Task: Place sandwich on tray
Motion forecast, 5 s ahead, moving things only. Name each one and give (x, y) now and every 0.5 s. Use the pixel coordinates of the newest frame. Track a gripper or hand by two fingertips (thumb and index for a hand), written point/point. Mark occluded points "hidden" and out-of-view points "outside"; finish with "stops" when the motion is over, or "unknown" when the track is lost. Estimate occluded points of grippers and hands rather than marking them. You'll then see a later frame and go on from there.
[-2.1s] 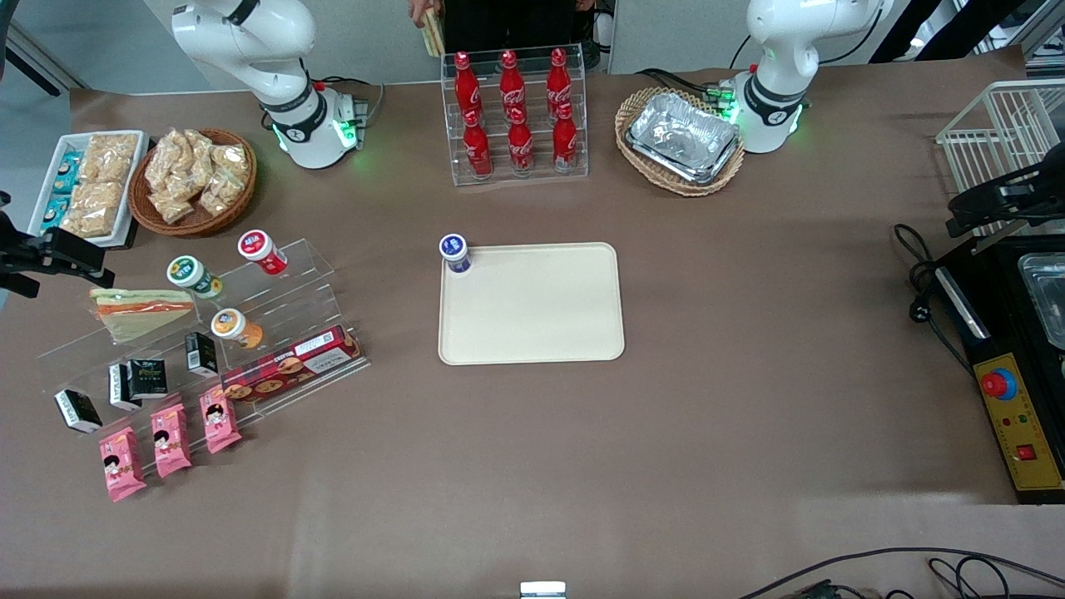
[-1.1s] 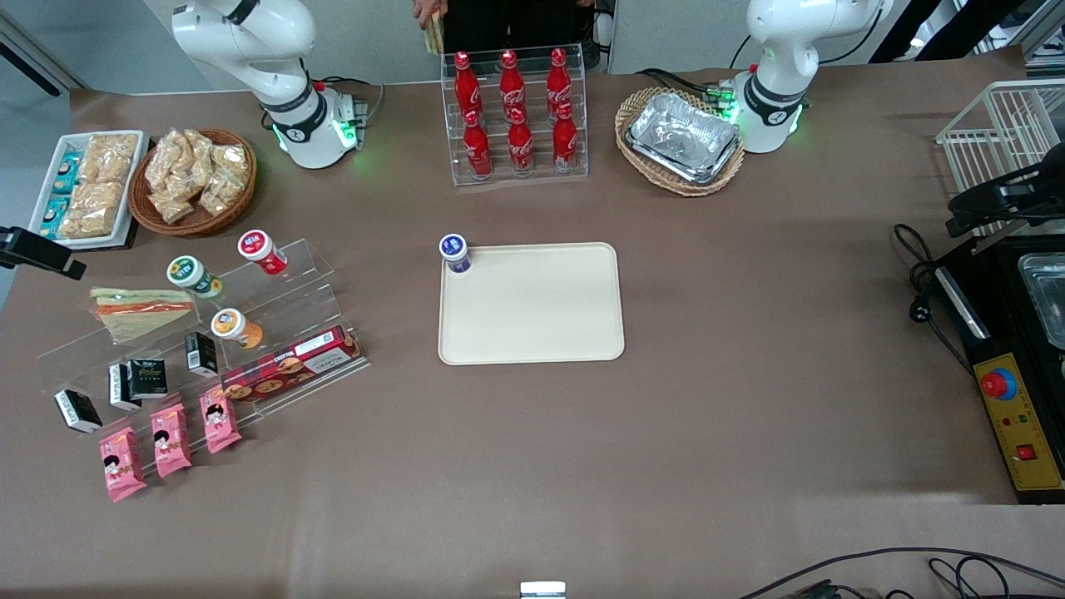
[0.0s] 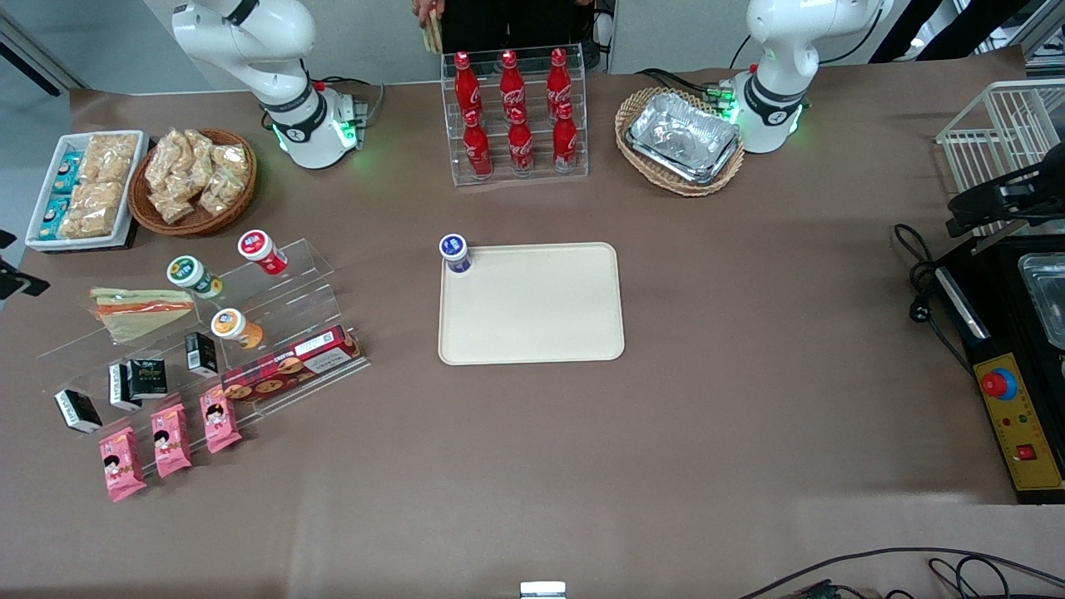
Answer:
wrapped sandwich with red filling: (140, 311) (140, 311) (140, 311) (140, 311) (140, 311) (140, 311) (140, 311) (140, 311) (141, 310) (129, 315) (91, 313)
pale wrapped sandwich: (433, 30) (433, 30) (434, 30) (434, 30) (409, 26) (391, 25) (396, 31) stops
hand on the left: (439, 15)/(423, 25) (440, 14)/(423, 25) (440, 14)/(424, 25) (441, 13)/(424, 25) (416, 9)/(398, 17) (400, 8)/(380, 13) (409, 16)/(387, 19) stops
gripper: (16, 246)/(46, 289) (10, 252)/(36, 298) (44, 264)/(67, 310) (81, 265)/(100, 308) (97, 271)/(116, 313) (105, 279)/(123, 320) (109, 286)/(126, 327) (111, 288)/(128, 328) (120, 299)/(129, 320) (111, 310)/(116, 319) (63, 312)/(68, 320)

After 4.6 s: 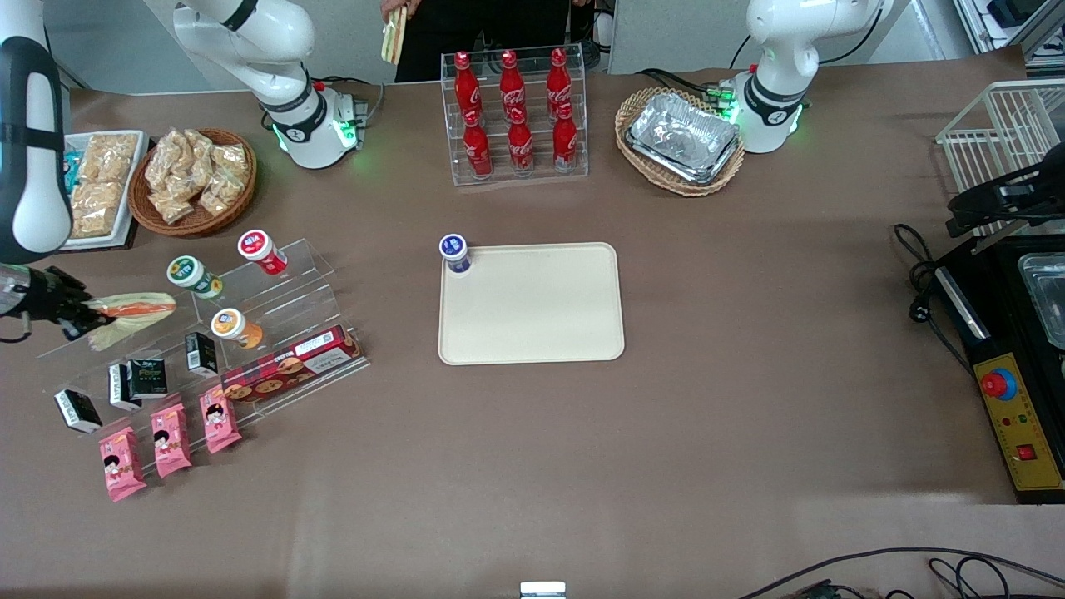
wrapped sandwich with red filling: (126, 316) (86, 313) (114, 309) (179, 307) (264, 300) (343, 299) (401, 313) (466, 313) (495, 315) (506, 320) (517, 326)
gripper: (105, 312)/(110, 322) (60, 310)/(65, 319) (74, 301)/(81, 309) (157, 306)/(167, 312) (252, 291)/(263, 294) (325, 290)/(337, 288) (380, 303)/(391, 297) (452, 303)/(460, 295) (488, 312)/(492, 302) (512, 320)/(514, 311) (517, 329)/(519, 321)

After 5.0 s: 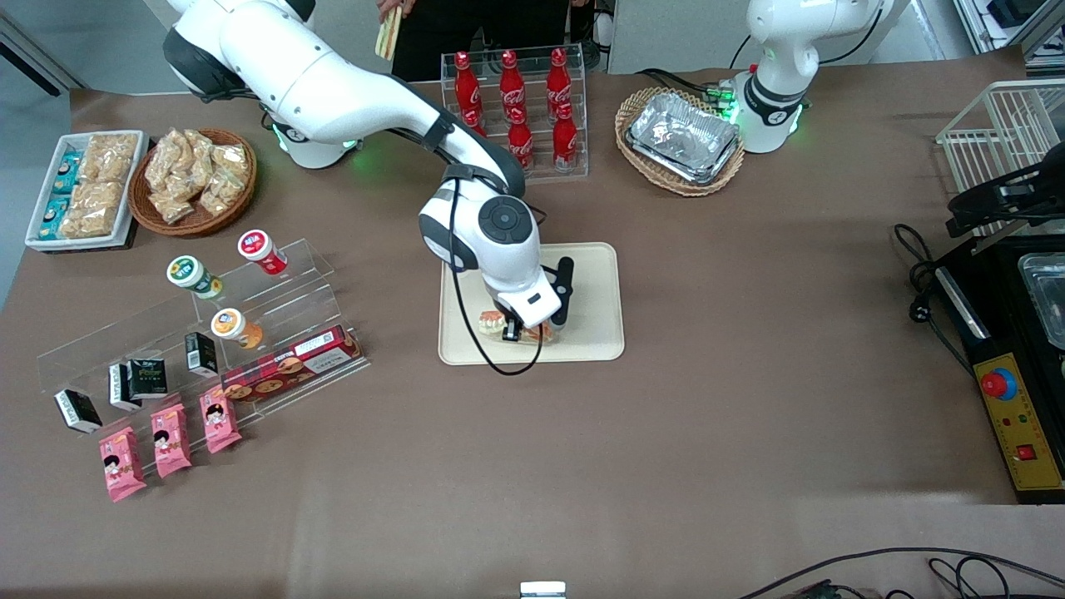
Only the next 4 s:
pale wrapped sandwich: (389, 32) (390, 32) (391, 32) (375, 29) (362, 24) (388, 32) hidden hidden hidden
gripper: (517, 329)/(519, 321) (524, 331)/(525, 322) (524, 339)/(526, 326) (522, 353)/(529, 321) (491, 374)/(510, 330) (413, 373)/(446, 328) (278, 362)/(330, 322) (124, 336)/(188, 310) (52, 316)/(121, 305)

